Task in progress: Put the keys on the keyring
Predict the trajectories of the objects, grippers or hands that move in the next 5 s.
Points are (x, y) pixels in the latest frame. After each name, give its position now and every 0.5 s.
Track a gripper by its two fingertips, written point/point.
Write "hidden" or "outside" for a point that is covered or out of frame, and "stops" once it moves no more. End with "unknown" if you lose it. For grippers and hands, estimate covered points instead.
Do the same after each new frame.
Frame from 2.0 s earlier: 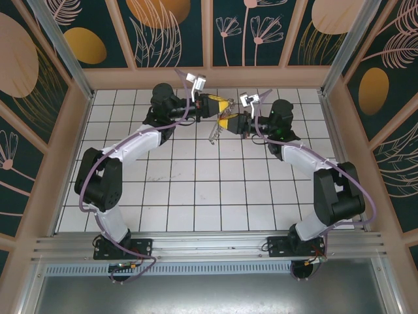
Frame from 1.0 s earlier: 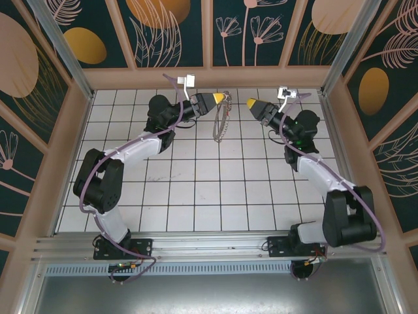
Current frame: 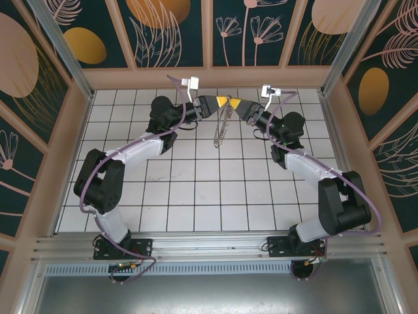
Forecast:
large metal keyring plate: (223, 122) (223, 120) (223, 120) (228, 122) (228, 127) (230, 130) (228, 130) (225, 130) (231, 130) (229, 126) (228, 126)
key with red tag: (229, 113) (230, 114) (231, 114) (234, 115) (234, 120) (233, 122) (234, 122) (235, 122) (235, 122) (234, 119) (234, 118)
robot's left gripper: (225, 99)/(225, 99) (225, 99)/(225, 99) (226, 99)/(226, 99) (227, 97)/(228, 98) (226, 96)/(227, 98) (226, 106)/(228, 109) (228, 106)/(228, 107) (230, 109)/(230, 109) (230, 108)/(230, 108) (230, 103)/(230, 103) (230, 103)/(230, 104)
robot's right gripper: (232, 100)/(232, 100) (229, 101)/(230, 101) (230, 101)/(230, 101) (236, 101)/(236, 101) (233, 108)/(233, 108) (232, 111)/(232, 111) (233, 110)/(233, 110) (233, 110)/(233, 110) (238, 110)/(239, 109) (238, 110)/(239, 109) (235, 111)/(236, 110)

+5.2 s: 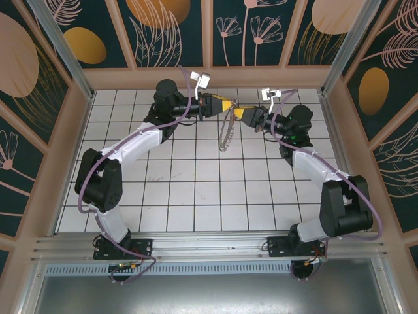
large metal keyring plate: (228, 126) (225, 123) (223, 120) (220, 118) (220, 113) stops
key with red tag: (234, 117) (228, 113) (225, 109) (225, 106) (225, 103) (227, 103) (228, 102) (230, 101) (229, 101) (225, 102) (223, 103)
robot's left gripper: (230, 103)/(230, 103) (228, 100)/(228, 100) (227, 98)/(227, 98) (221, 93)/(221, 93) (221, 90)/(221, 90) (223, 90)/(223, 90) stops
robot's right gripper: (235, 110)/(235, 110) (226, 115)/(226, 115) (237, 121)/(238, 119) (248, 106)/(251, 103) (228, 109)/(237, 102) (218, 108)/(229, 101) (218, 107)/(230, 100) (223, 103)/(231, 99) (223, 105)/(223, 105) (215, 107)/(216, 107) (241, 117)/(249, 111)

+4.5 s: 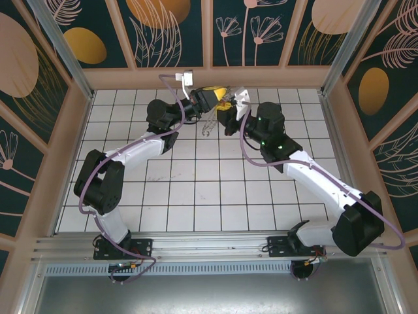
large metal keyring plate: (218, 112) (220, 112) (223, 112) (221, 111) (219, 110) (219, 110) (220, 111) (221, 112) (223, 113) (226, 115) (229, 116)
key with red tag: (225, 102) (223, 103) (227, 102) (227, 100) (222, 100) (220, 102) (221, 102) (222, 103) (226, 105) (231, 107) (233, 108)
robot's right gripper: (215, 107)/(216, 107) (240, 117)/(248, 111) (245, 95)/(248, 94) (243, 87)/(243, 87) (231, 86)/(231, 86) (227, 86)/(227, 87) (226, 86)/(225, 86) (225, 86)/(225, 86) (237, 88)/(237, 88) (238, 94)/(238, 94) (237, 94)/(237, 94)

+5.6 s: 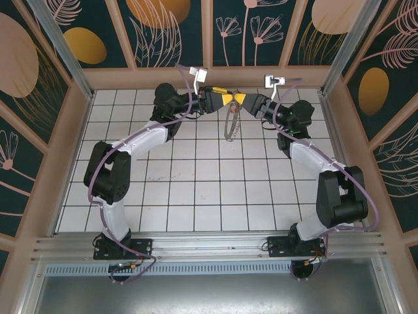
large metal keyring plate: (233, 118) (230, 120) (228, 120) (227, 120) (229, 120) (226, 113) (224, 111) (219, 110) (213, 108) (218, 108) (226, 111)
key with red tag: (233, 109) (231, 111) (230, 111) (230, 112) (230, 112) (226, 106) (224, 103) (221, 104) (218, 105) (219, 105) (224, 106)
robot's left gripper: (230, 93)/(230, 97) (231, 95)/(230, 97) (231, 96)/(230, 96) (231, 97)/(231, 97) (230, 96)/(230, 96) (225, 88)/(225, 89) stops
robot's right gripper: (236, 95)/(236, 95) (236, 95)/(236, 95) (235, 95)/(235, 95) (235, 95)/(235, 95) (236, 95)/(236, 95) (240, 100)/(241, 98) (226, 107)/(227, 105) (224, 105)/(225, 103) (221, 102)/(221, 102) (220, 101)/(220, 101) (227, 102)/(227, 102)

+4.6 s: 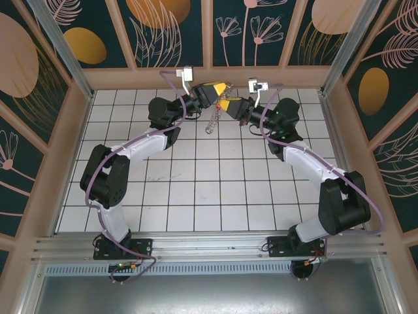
large metal keyring plate: (219, 109) (227, 111) (228, 110) (231, 109) (220, 115) (225, 119) (229, 121) (229, 122) (230, 121) (227, 119) (224, 116)
key with red tag: (219, 105) (224, 106) (227, 106) (231, 107) (233, 107) (235, 106) (236, 103) (237, 101) (236, 101) (233, 102) (230, 104)
robot's left gripper: (224, 85)/(224, 85) (225, 87)/(225, 87) (226, 88)/(226, 88) (227, 93)/(227, 93) (228, 94)/(228, 94) (229, 97)/(229, 97) (230, 98)/(230, 98) (230, 98)/(231, 98) (230, 97)/(230, 98) (219, 95)/(224, 99) (192, 87)/(205, 92)
robot's right gripper: (221, 101)/(221, 101) (227, 103)/(228, 103) (227, 103)/(228, 103) (233, 105)/(233, 105) (230, 108)/(230, 108) (232, 107)/(232, 107) (239, 105)/(239, 105) (237, 101)/(237, 101) (238, 100)/(238, 100) (237, 102)/(238, 102) (230, 102)/(230, 102)

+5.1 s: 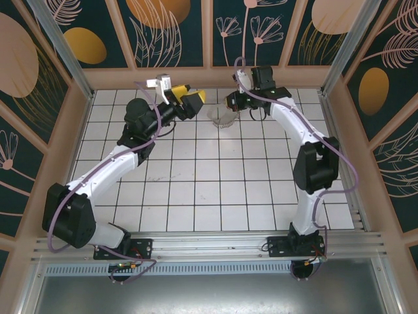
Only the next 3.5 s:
large metal keyring plate: (223, 115) (213, 128) (211, 141) (212, 147) stops
key with red tag: (229, 104) (223, 139) (217, 161) (211, 171) stops
robot's left gripper: (189, 87)/(203, 92) (187, 90)/(201, 94) (187, 93)/(201, 96) (189, 94)/(202, 97) (174, 97)/(192, 99) (121, 129)/(147, 126) (111, 150)/(135, 146) (111, 142)/(134, 139)
robot's right gripper: (227, 102)/(227, 102) (222, 137)/(222, 137) (216, 161)/(216, 161) (206, 175)/(214, 175) (243, 137)/(256, 140) (287, 127)/(307, 136) (289, 144)/(310, 151) (282, 142)/(303, 145)

